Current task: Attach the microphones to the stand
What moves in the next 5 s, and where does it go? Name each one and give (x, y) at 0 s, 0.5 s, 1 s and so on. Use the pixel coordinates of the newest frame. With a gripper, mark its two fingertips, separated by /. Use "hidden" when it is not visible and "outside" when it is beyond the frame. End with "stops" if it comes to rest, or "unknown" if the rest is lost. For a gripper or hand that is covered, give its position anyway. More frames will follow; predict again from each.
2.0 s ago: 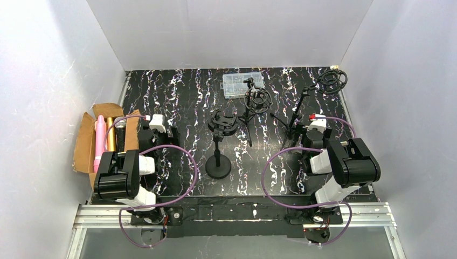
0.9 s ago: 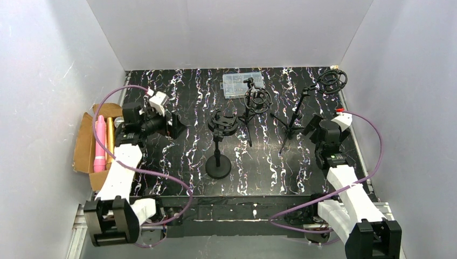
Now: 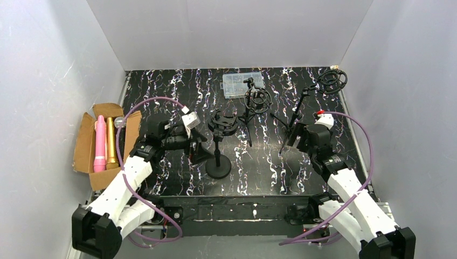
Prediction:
black round-base microphone stand: (220, 145) (221, 143) (213, 132) (197, 96) (188, 81) (186, 80) stops
short tripod microphone stand: (251, 109) (251, 109) (251, 109) (251, 109) (251, 109) (251, 109) (247, 106) (237, 98) (226, 90) (222, 89) (228, 91)
robot's left gripper: (209, 140)/(215, 157) (219, 141)/(223, 153) (223, 144)/(223, 145) (207, 115)/(208, 117) (193, 82)/(194, 83) (179, 78)/(193, 89) (173, 89)/(189, 100) (171, 101)/(187, 112) (170, 105)/(187, 116) (169, 106)/(185, 117) (167, 108)/(184, 119)
robot's right gripper: (292, 135)/(311, 141) (288, 135)/(307, 140) (287, 136)/(303, 139) (281, 136)/(297, 138) (273, 135)/(290, 135) (259, 132)/(277, 130) (249, 132)/(265, 129) (244, 127)/(251, 126) (231, 112)/(232, 112) (223, 106)/(223, 106) (223, 111)/(237, 108)

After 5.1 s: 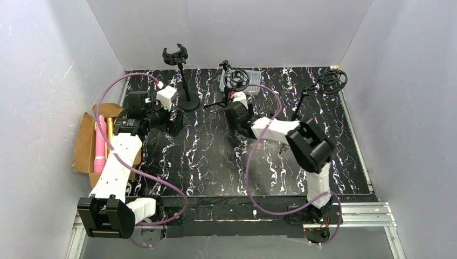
tall tripod microphone stand: (306, 106) (306, 106) (310, 100) (312, 90) (314, 80) stops
open cardboard box: (106, 146) (106, 146) (106, 146) (106, 146) (106, 146) (106, 146) (106, 146) (106, 146) (106, 146) (121, 148) (139, 150)
pink microphone: (100, 143) (100, 143) (100, 143) (100, 143) (100, 143) (100, 143) (100, 143) (100, 143) (100, 143) (115, 146) (131, 147)
robot's left gripper: (167, 115)/(183, 126) (168, 120)/(184, 133) (171, 125)/(186, 138) (171, 124)/(185, 138) (171, 124)/(185, 138) (160, 123)/(177, 135) (132, 135)/(151, 147) (127, 131)/(144, 145) (130, 134)/(144, 146) (129, 139)/(129, 139) (159, 146)/(159, 146)
robot's right gripper: (235, 122)/(249, 119) (276, 121)/(292, 122) (294, 114)/(308, 115) (293, 108)/(303, 108) (302, 91)/(311, 92) (304, 84)/(315, 86) (297, 97)/(317, 100) (279, 111)/(300, 112) (258, 125)/(279, 125) (248, 134)/(267, 132) (242, 140)/(261, 136)

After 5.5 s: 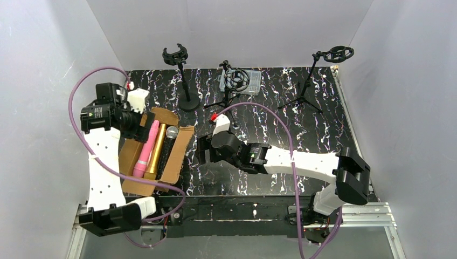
open cardboard box: (155, 152) (155, 151) (158, 150) (161, 150) (180, 146) (184, 148) (184, 148) (183, 148) (185, 151) (194, 160) (194, 160)
pink microphone: (146, 149) (146, 148) (150, 148) (153, 147) (169, 145) (173, 146) (172, 147) (171, 147) (174, 150) (184, 160) (183, 160)
gold microphone: (156, 151) (156, 151) (159, 151) (162, 150) (179, 145) (182, 146) (182, 147) (181, 147) (183, 150) (193, 157) (193, 157)
black microphone with silver head: (166, 151) (166, 151) (169, 151) (172, 151) (189, 143) (192, 144) (191, 145) (190, 145) (193, 146) (199, 152) (200, 152)
robot's left gripper: (129, 129)/(148, 138) (122, 137)/(135, 143) (131, 148)/(131, 148) (141, 149)/(141, 149) (143, 149)/(156, 155) (149, 114)/(163, 119) (157, 105)/(170, 111) (167, 114)/(168, 114) (169, 123)/(169, 123) (166, 132)/(172, 135) (166, 129)/(167, 129)
robot's right gripper: (194, 153)/(213, 147) (179, 162)/(195, 158) (173, 161)/(183, 159) (183, 154)/(183, 154) (203, 137)/(203, 137) (205, 139)/(205, 139) (201, 138)/(201, 138) (203, 138)/(203, 138) (209, 138)/(209, 138) (208, 145)/(217, 139) (185, 171)/(192, 164)

